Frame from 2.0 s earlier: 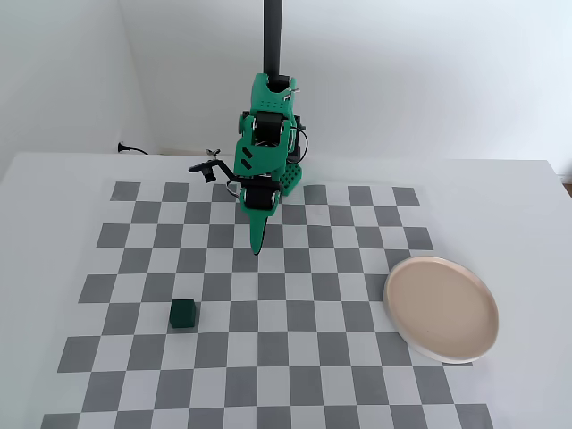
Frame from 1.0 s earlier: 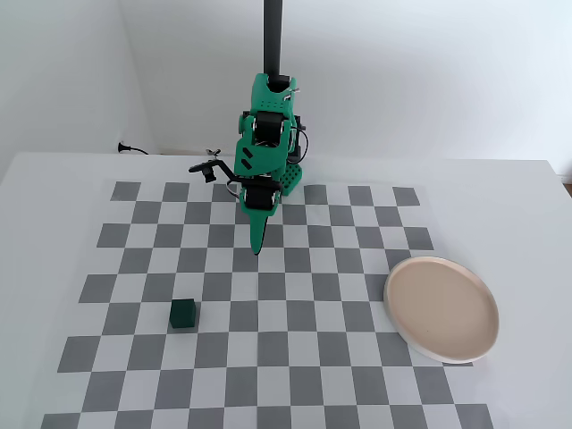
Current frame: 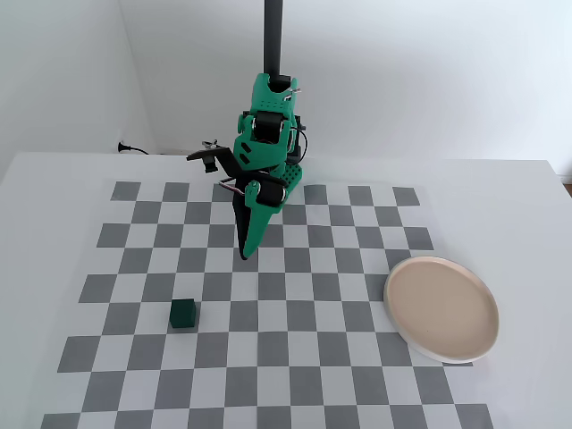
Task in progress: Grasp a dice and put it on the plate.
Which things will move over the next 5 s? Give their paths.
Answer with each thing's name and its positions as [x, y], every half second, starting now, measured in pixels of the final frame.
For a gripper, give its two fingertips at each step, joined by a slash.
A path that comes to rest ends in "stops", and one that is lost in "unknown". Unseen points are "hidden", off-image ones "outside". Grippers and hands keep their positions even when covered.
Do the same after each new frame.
gripper: [244, 259]/[244, 259] [245, 259]/[245, 259] [269, 262]/[271, 262] [261, 263]/[286, 264] [248, 273]/[276, 275] [211, 292]/[241, 299] [166, 295]/[192, 308] [164, 298]/[188, 310] [167, 301]/[192, 314] [168, 306]/[193, 319] [170, 311]/[195, 324]

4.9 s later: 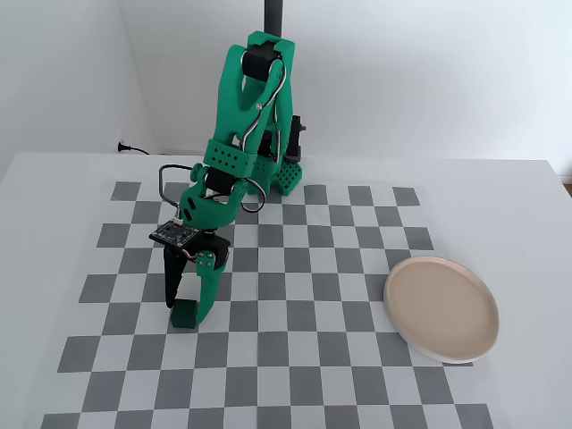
dark green cube: [184, 314] [185, 316] [185, 317] [192, 318] [237, 315] [296, 296] [355, 278] [399, 268] [420, 270] [435, 284] [444, 293]
gripper: [170, 311]/[194, 324] [174, 315]/[199, 328] [175, 317]/[191, 326] [177, 319]/[193, 326] [228, 319]/[248, 323] [292, 306]/[314, 304] [354, 285]/[373, 278] [397, 269]/[412, 260] [423, 277]/[433, 266] [434, 293]/[443, 281] [445, 303]/[456, 291]

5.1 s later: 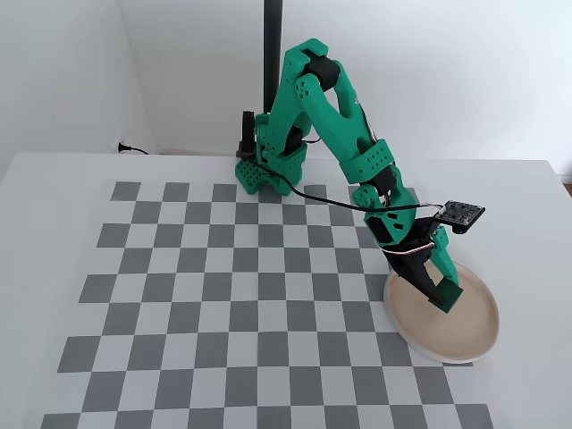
dark green cube: [445, 295] [437, 291] stops
gripper: [445, 303]/[456, 291] [441, 304]/[455, 289] [428, 300]/[443, 286] [400, 279]/[400, 279] [334, 257]/[334, 257] [304, 253]/[304, 253] [292, 251]/[292, 251] [280, 255]/[280, 255] [261, 260]/[261, 260] [260, 255]/[260, 255] [260, 255]/[260, 255]

